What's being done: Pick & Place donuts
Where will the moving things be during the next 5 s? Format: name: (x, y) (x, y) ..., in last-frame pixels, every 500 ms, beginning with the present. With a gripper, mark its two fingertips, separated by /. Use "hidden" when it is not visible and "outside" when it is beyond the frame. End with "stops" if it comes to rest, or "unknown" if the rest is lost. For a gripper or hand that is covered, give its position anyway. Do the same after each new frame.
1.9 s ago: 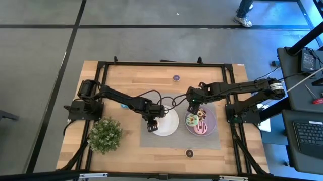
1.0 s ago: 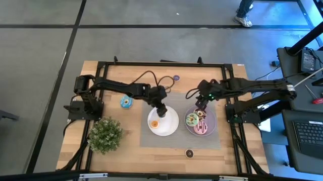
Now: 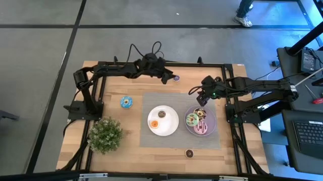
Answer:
robot's left gripper: (173, 73)/(176, 76) (173, 72)/(176, 76) (172, 69)/(176, 71) (169, 71)/(174, 74) (172, 72)/(177, 75) (170, 72)/(175, 76) (162, 68)/(167, 74) (151, 73)/(154, 80) (149, 70)/(153, 77) stops
robot's right gripper: (198, 93)/(202, 89) (198, 92)/(202, 88) (198, 90)/(202, 87) (198, 90)/(202, 87) (198, 90)/(202, 87) (196, 88)/(201, 85) (186, 79)/(190, 77) (178, 80)/(181, 78) (176, 77)/(179, 75) stops

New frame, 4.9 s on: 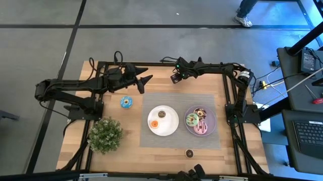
robot's right gripper: (177, 77)/(181, 75) (177, 78)/(181, 76) (177, 78)/(179, 77) (178, 78)/(179, 78) (175, 94)/(175, 93) (171, 113)/(171, 113) (171, 119)/(171, 118) (171, 119)/(172, 118) stops

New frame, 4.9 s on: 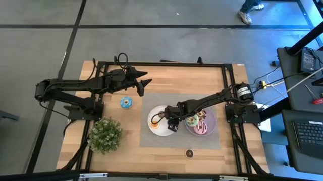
robot's right gripper: (171, 121)/(173, 117) (171, 121)/(173, 117) (171, 120)/(173, 116) (183, 136)/(184, 131) (189, 150)/(189, 144) (189, 153)/(188, 148) (191, 153)/(190, 148) (188, 154)/(188, 150) (190, 151)/(190, 150) (180, 140)/(180, 138) (166, 129)/(166, 128)

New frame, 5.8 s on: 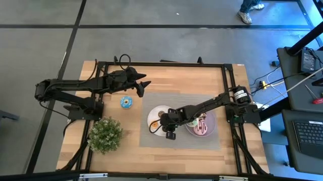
robot's left gripper: (146, 75)/(151, 81) (146, 75)/(151, 81) (146, 75)/(151, 81) (146, 75)/(151, 81) (146, 76)/(151, 81) (147, 83)/(151, 88) (133, 85)/(139, 88) (121, 94)/(128, 96) (120, 99)/(127, 102) (121, 101)/(128, 104) (124, 101)/(128, 102)
robot's right gripper: (165, 129)/(165, 127) (164, 128)/(165, 127) (165, 129)/(165, 125) (164, 127)/(164, 123) (175, 116)/(176, 111) (181, 106)/(183, 103) (179, 101)/(181, 98) stops

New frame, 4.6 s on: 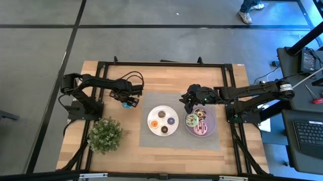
large blue frosted donut: (127, 103) (130, 100) (145, 93) (161, 79) (166, 74) (166, 75) (165, 73) (165, 72) stops
robot's left gripper: (122, 101)/(129, 104) (124, 100)/(127, 101) (139, 91)/(141, 92) (162, 75)/(164, 76) (164, 72)/(166, 73) (165, 73)/(167, 73) (164, 70)/(165, 71) stops
robot's right gripper: (179, 100)/(181, 97) (179, 100)/(181, 97) (178, 99)/(180, 96) (178, 92)/(181, 88) (172, 91)/(175, 87) (171, 85)/(174, 81) (171, 83)/(174, 79) (167, 85)/(170, 81) (164, 79)/(168, 75) (165, 77)/(168, 74) (166, 76)/(167, 75)

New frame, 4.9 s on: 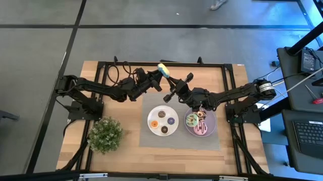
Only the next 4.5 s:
large blue frosted donut: (164, 70) (164, 71) (164, 71) (164, 73) (168, 69) (182, 73) (200, 80) (185, 94) (194, 106) (211, 117)
robot's left gripper: (163, 69)/(165, 70) (164, 70)/(166, 71) (164, 70)/(166, 72) (164, 70)/(167, 73) (162, 72)/(166, 76) (161, 78)/(165, 83) (160, 79)/(163, 83) (160, 78)/(164, 82) (162, 83)/(165, 87) (162, 83)/(165, 87)
robot's right gripper: (166, 76)/(166, 75) (166, 76)/(166, 76) (166, 76)/(167, 76) (168, 74)/(169, 74) (170, 74)/(171, 73) (182, 76)/(182, 76) (208, 84)/(208, 84) (187, 99)/(187, 99) (206, 113)/(206, 113) (220, 118)/(221, 118)

